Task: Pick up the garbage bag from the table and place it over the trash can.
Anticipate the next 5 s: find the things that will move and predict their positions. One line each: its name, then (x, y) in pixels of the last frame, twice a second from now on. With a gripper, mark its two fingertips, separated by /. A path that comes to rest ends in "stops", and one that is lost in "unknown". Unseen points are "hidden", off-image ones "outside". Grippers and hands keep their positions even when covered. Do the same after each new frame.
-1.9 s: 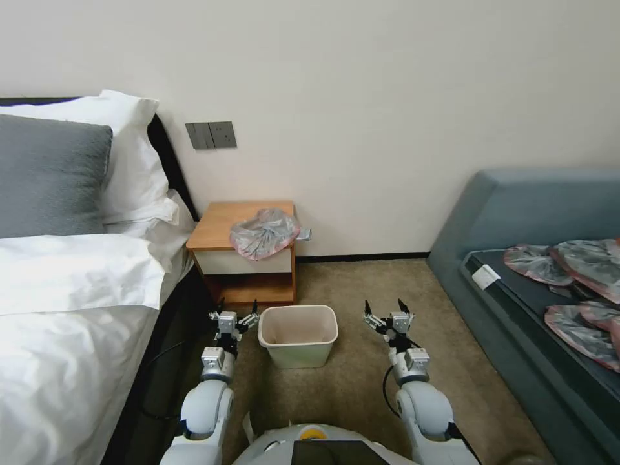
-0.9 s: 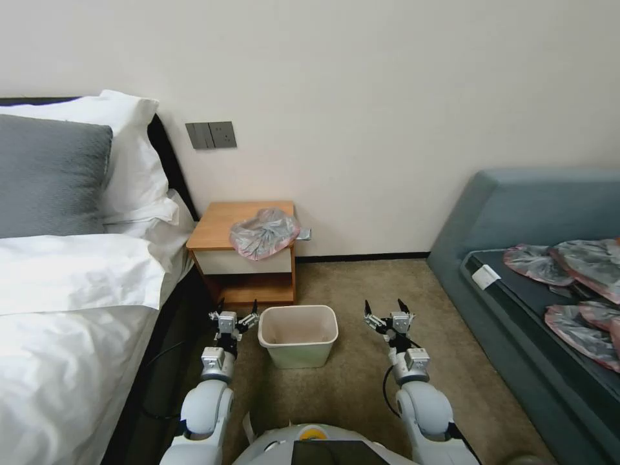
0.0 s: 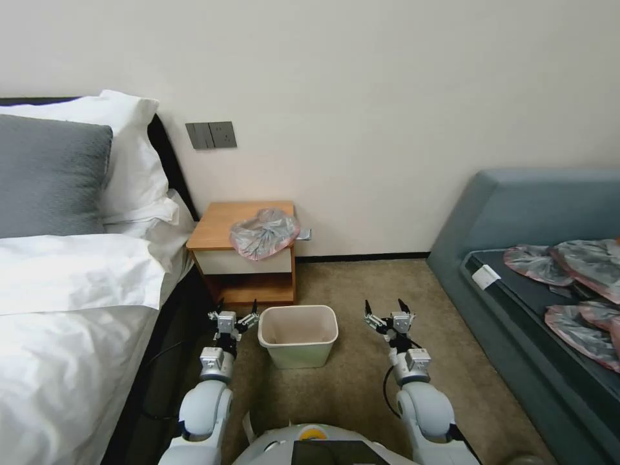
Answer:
robot's left gripper: (224, 298)/(256, 299) (205, 285)/(244, 286) (196, 283)/(237, 283) (194, 279)/(236, 279) (192, 279)/(234, 278) (191, 282)/(232, 281) (190, 286)/(231, 283) stops
robot's right gripper: (398, 300)/(366, 301) (416, 290)/(377, 288) (424, 290)/(384, 285) (423, 288)/(385, 283) (411, 280)/(376, 276) (387, 267)/(361, 261) (339, 249)/(330, 231) (317, 251)/(312, 231) (308, 244)/(303, 225) (306, 234)/(303, 227) (304, 230)/(304, 229)

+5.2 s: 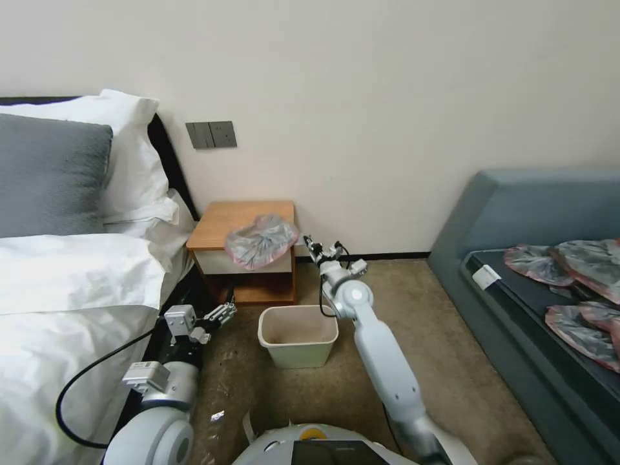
translucent garbage bag with red trim: (262, 241) (261, 277) (265, 316) (270, 326) (275, 328) (276, 328) (278, 328) (281, 327) (283, 326) stops
robot's left gripper: (193, 289)/(233, 285) (199, 286)/(238, 283) (204, 282)/(243, 281) (204, 281)/(243, 280) (207, 281)/(245, 280) (219, 293)/(254, 295) (243, 313)/(258, 314) (247, 322)/(265, 322) (251, 319)/(268, 318) (256, 320)/(271, 320) (262, 322)/(272, 322)
robot's right gripper: (304, 237)/(304, 237) (309, 259)/(309, 258) (305, 298)/(305, 298) (316, 313)/(312, 310) (333, 317)/(320, 304) (339, 314)/(323, 297) (344, 315)/(329, 298) (347, 318)/(331, 302) (348, 321)/(332, 304) stops

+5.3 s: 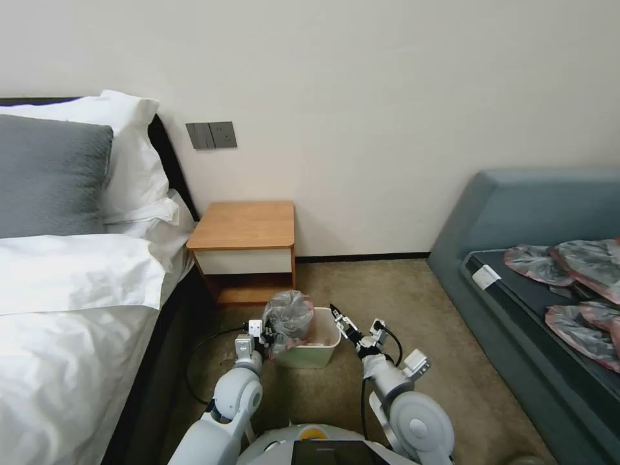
translucent garbage bag with red trim: (287, 321) (284, 313) (281, 307) (280, 306) (279, 305) (280, 305) (282, 305) (289, 304) (295, 303) (292, 302) (282, 298)
pale green trash can: (301, 336) (299, 323) (297, 315) (295, 312) (295, 311) (296, 311) (299, 312) (301, 313) (304, 313) (300, 311) (288, 304)
robot's left gripper: (266, 322)/(269, 322) (261, 308)/(263, 308) (258, 302)/(260, 301) (255, 299)/(257, 298) (254, 298)/(257, 298) (256, 302)/(258, 301) (258, 305)/(260, 304) (258, 304)/(260, 304) (261, 301)/(263, 300) (258, 299)/(260, 299) (249, 296)/(250, 296)
robot's right gripper: (348, 322)/(332, 305) (332, 311)/(314, 297) (322, 307)/(300, 298) (320, 301)/(300, 296) (309, 293)/(298, 290) (300, 290)/(300, 290) (308, 277)/(308, 277) (333, 266)/(333, 266) (341, 269)/(341, 269) (347, 272)/(340, 269) (345, 282)/(325, 274)

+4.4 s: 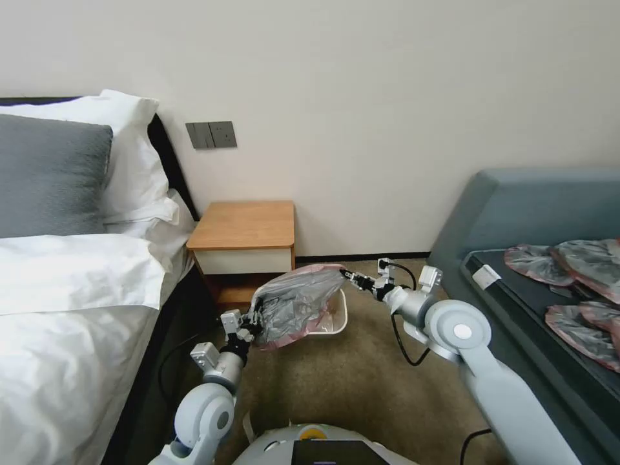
translucent garbage bag with red trim: (294, 303) (282, 299) (281, 293) (283, 292) (284, 289) (284, 290) (285, 292) (284, 296) (282, 295) (276, 292) (269, 290)
pale green trash can: (302, 312) (289, 305) (288, 297) (289, 297) (289, 295) (289, 295) (289, 296) (287, 299) (282, 297) (275, 294) (268, 292)
robot's left gripper: (260, 300)/(262, 300) (249, 298)/(251, 297) (248, 292)/(250, 291) (248, 287)/(250, 287) (247, 283)/(250, 282) (249, 286)/(251, 286) (249, 290)/(251, 289) (247, 291)/(249, 290) (244, 288)/(246, 287) (234, 286)/(236, 285) (229, 286)/(230, 285)
robot's right gripper: (346, 272)/(342, 270) (348, 279)/(330, 272) (320, 301)/(298, 291) (321, 298)/(301, 282) (317, 299)/(297, 282) (304, 293)/(292, 284) (297, 292)/(297, 292) (296, 305)/(296, 305) (309, 310)/(307, 309) (324, 316)/(307, 313) (341, 281)/(317, 278)

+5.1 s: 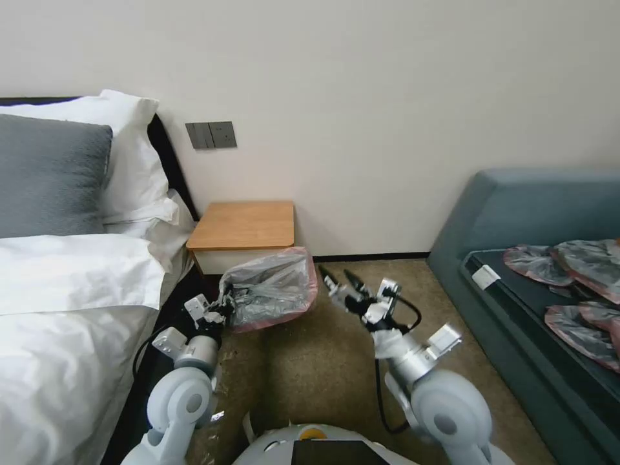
translucent garbage bag with red trim: (270, 290) (274, 289) (276, 287) (277, 287) (278, 286) (280, 285) (282, 283) (284, 283) (283, 285) (282, 283) (281, 277)
pale green trash can: (269, 292) (273, 292) (276, 290) (276, 290) (277, 289) (279, 289) (281, 288) (284, 287) (283, 287) (283, 286) (282, 280)
robot's left gripper: (229, 286)/(231, 285) (235, 286)/(237, 285) (236, 284)/(238, 283) (237, 285)/(238, 284) (237, 286)/(239, 284) (238, 285)/(240, 283) (241, 283)/(243, 282) (244, 282)/(245, 281) (240, 282)/(241, 281) (242, 279)/(243, 278) (242, 275)/(243, 274)
robot's right gripper: (344, 271)/(321, 267) (332, 261)/(308, 258) (327, 260)/(308, 257) (321, 257)/(314, 256) (321, 253)/(321, 253) (325, 256)/(325, 255) (326, 256)/(326, 256) (328, 262)/(328, 261) (329, 264)/(329, 264) stops

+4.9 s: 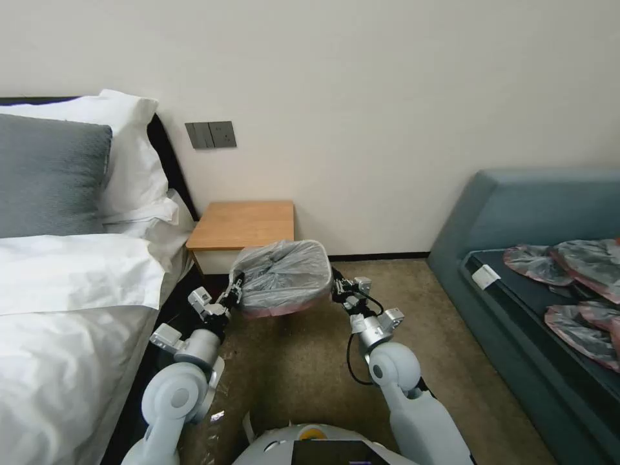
translucent garbage bag with red trim: (281, 278) (279, 275) (278, 276) (277, 281) (281, 289) (289, 294) (291, 292) (294, 290) (295, 290) stops
pale green trash can: (282, 281) (281, 278) (280, 279) (278, 283) (282, 291) (290, 296) (292, 296) (295, 296) stops
robot's left gripper: (242, 275)/(243, 274) (241, 277)/(242, 276) (239, 277)/(240, 276) (237, 280)/(238, 279) (242, 278)/(244, 278) (252, 279)/(253, 279) (252, 279)/(254, 279) (254, 276)/(256, 276) (257, 275)/(259, 275) stops
robot's right gripper: (330, 268)/(327, 269) (341, 269)/(330, 268) (358, 269)/(333, 265) (356, 250)/(337, 239) (317, 252)/(294, 264) (280, 279)/(274, 286) (268, 290)/(268, 290) (277, 291)/(277, 292) (283, 289)/(283, 289) stops

